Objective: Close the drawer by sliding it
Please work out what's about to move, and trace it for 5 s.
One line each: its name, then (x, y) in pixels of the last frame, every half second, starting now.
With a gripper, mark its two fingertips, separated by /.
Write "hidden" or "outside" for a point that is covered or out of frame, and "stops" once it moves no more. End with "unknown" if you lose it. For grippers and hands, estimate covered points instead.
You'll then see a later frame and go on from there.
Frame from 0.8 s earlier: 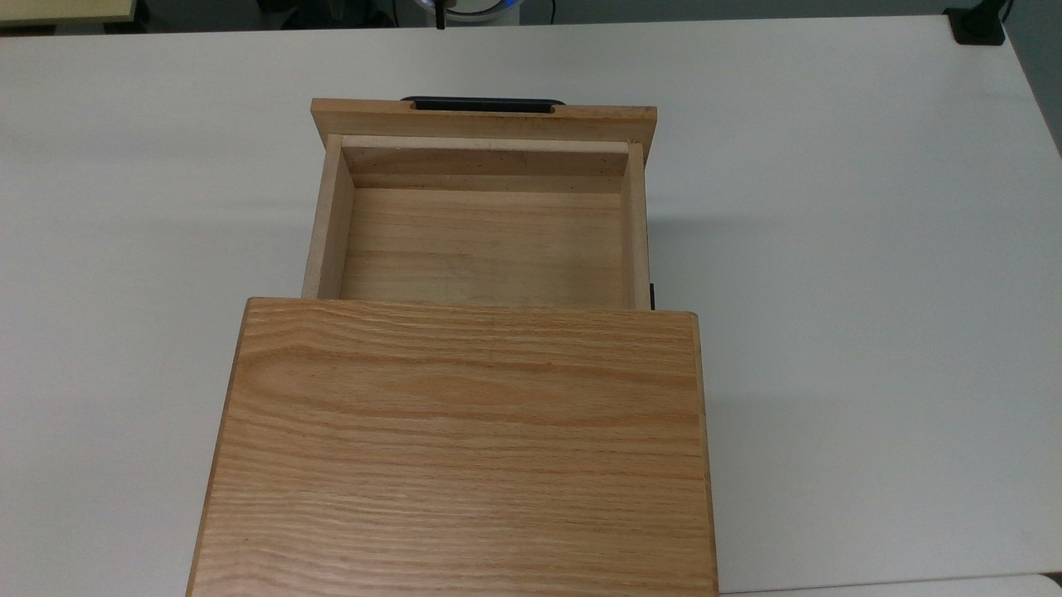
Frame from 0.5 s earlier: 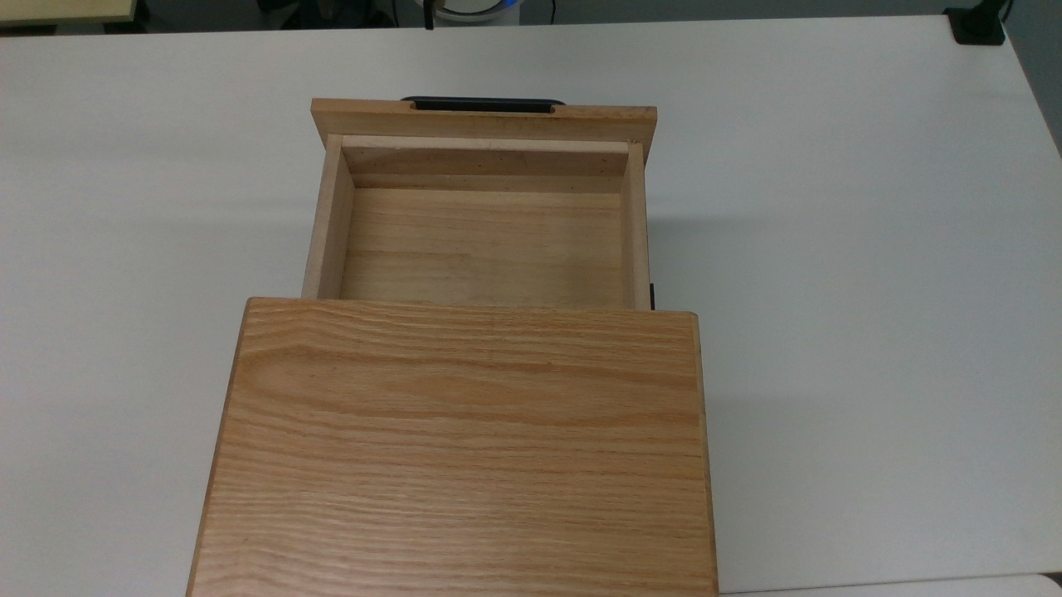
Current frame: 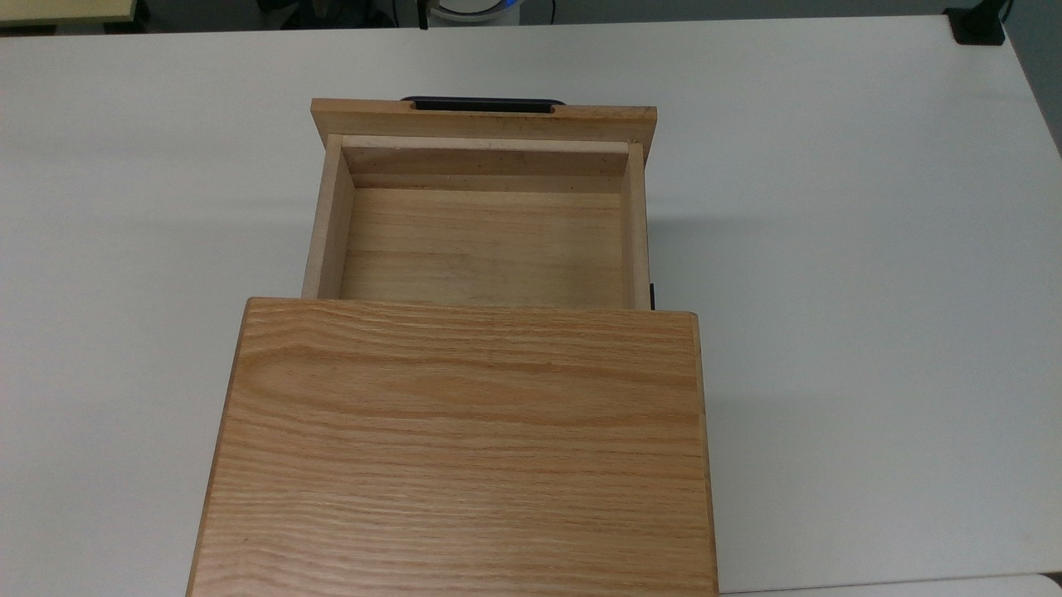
black two-finger gripper: (319, 18)/(423, 28) (316, 19)/(420, 28) (314, 20)/(418, 28) (314, 20)/(417, 28) (311, 20)/(414, 28) (308, 20)/(411, 27) (307, 20)/(410, 27) (308, 20)/(411, 28) (351, 35)/(398, 38) (424, 45)/(438, 45) (472, 90)/(480, 90)

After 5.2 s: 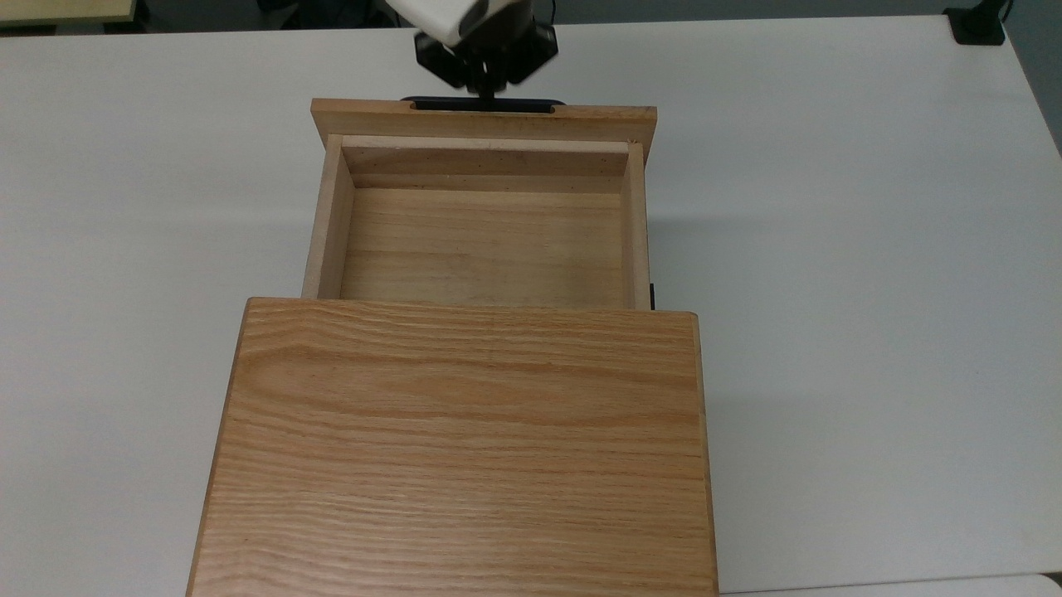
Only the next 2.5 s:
wooden drawer with black handle: (480, 234) (477, 291) (474, 358) (469, 435) (468, 451) (468, 451)
black two-finger gripper: (483, 109)/(491, 109) (503, 168)/(511, 168) (508, 231)/(517, 231) (511, 297)/(519, 297) (506, 304)/(516, 304) (433, 186)/(475, 191)

